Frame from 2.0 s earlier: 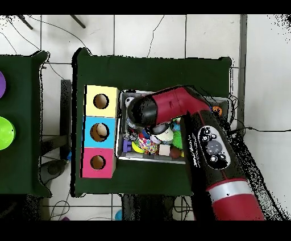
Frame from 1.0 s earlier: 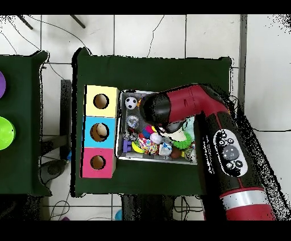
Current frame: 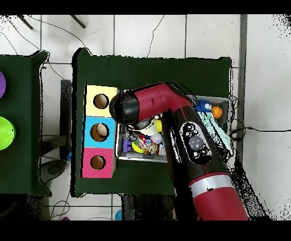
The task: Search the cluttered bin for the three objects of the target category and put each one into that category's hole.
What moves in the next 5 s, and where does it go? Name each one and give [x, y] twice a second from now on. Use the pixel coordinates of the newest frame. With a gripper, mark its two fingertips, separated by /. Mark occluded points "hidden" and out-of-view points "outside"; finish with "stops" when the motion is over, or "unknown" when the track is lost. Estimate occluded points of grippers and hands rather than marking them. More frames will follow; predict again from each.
cream cloth: [147, 127] [135, 126] [136, 126] [134, 125] [134, 124] [133, 122] stops
gripper: [139, 118]/[139, 118] [126, 122]/[126, 122] [128, 123]/[128, 123] [125, 123]/[128, 120] [124, 125]/[129, 118] [134, 121]/[140, 114] [154, 112]/[161, 107] [161, 109]/[168, 103] [160, 104]/[167, 98] [141, 98]/[148, 91] [141, 99]/[147, 91]

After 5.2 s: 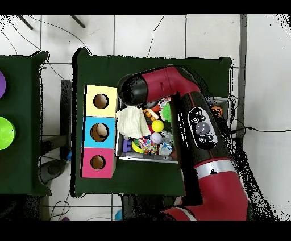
green spiky ball: [172, 112] [172, 112] [172, 112] [172, 112] [172, 113] [172, 115] [170, 117] [169, 118] [164, 120] [155, 120] [148, 119]
gripper: [143, 99]/[149, 92] [150, 101]/[156, 94] [161, 104]/[167, 97] [167, 108]/[173, 101] [169, 109]/[175, 103] [168, 113]/[174, 107] [170, 114]/[170, 113] [170, 114]/[170, 114] [164, 116]/[164, 116] [154, 114]/[154, 114] [146, 116]/[146, 116]

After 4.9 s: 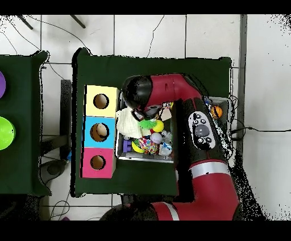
gripper: [147, 115]/[147, 115] [141, 119]/[148, 113] [141, 119]/[148, 113] [144, 117]/[151, 110] [151, 116]/[157, 110] [173, 109]/[181, 104] [194, 109]/[201, 104] [192, 110]/[198, 104] [185, 111]/[191, 104] [184, 116]/[189, 109] [189, 117]/[194, 111]

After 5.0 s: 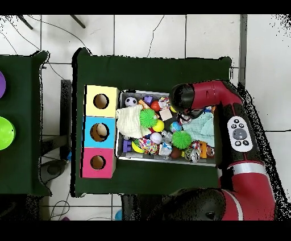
mint green cloth: [205, 130] [205, 130] [205, 130] [205, 130] [205, 130] [205, 130] [203, 129] [199, 127] [173, 119] [152, 119] [147, 122]
gripper: [190, 118]/[195, 111] [197, 119]/[202, 112] [198, 121]/[203, 114] [195, 124]/[199, 117] [197, 121]/[199, 118] [198, 119]/[198, 119] [195, 121]/[195, 121] [177, 120]/[177, 120] [150, 114]/[150, 114] [128, 114]/[128, 114] [133, 114]/[133, 114]

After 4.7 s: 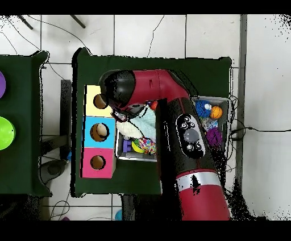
gripper: [127, 115]/[127, 115] [134, 114]/[134, 114] [137, 117]/[137, 117] [134, 124]/[139, 117] [137, 125]/[143, 118] [153, 119]/[159, 113] [178, 113]/[186, 108] [184, 109]/[191, 104] [184, 103]/[191, 98] [185, 105]/[192, 99] [184, 108]/[191, 102]

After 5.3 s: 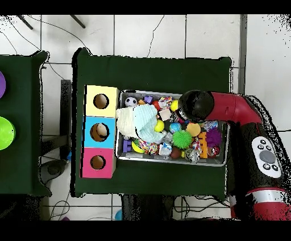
gripper: [183, 113]/[189, 106] [184, 119]/[190, 112] [187, 128]/[192, 121] [187, 138]/[190, 129] [181, 136]/[182, 128] [176, 137]/[176, 129] [169, 143]/[168, 135] [160, 147]/[159, 138] [151, 157]/[149, 148] [143, 173]/[140, 165] [120, 192]/[117, 184]

